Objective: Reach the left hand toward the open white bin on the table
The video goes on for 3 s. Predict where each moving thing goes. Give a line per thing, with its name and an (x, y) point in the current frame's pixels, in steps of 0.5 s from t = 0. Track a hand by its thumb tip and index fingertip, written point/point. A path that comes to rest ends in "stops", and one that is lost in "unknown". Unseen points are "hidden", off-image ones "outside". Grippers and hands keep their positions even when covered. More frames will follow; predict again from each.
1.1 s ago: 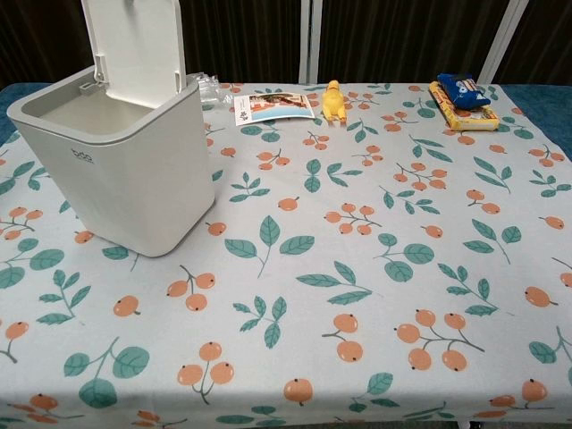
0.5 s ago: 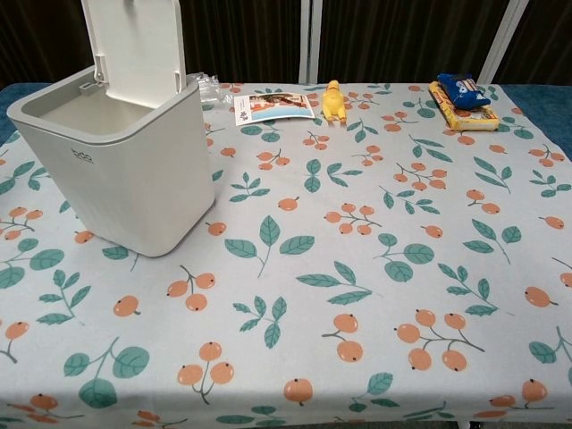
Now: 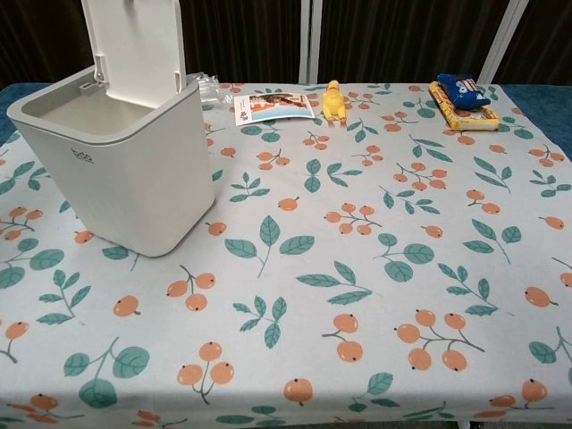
white bin lid: (135, 45) (135, 45) (133, 44) (117, 46) (96, 71) (102, 95) (105, 102)
left black robot hand: outside outside outside outside outside (0, 90)/(58, 95) (0, 107)/(66, 112)

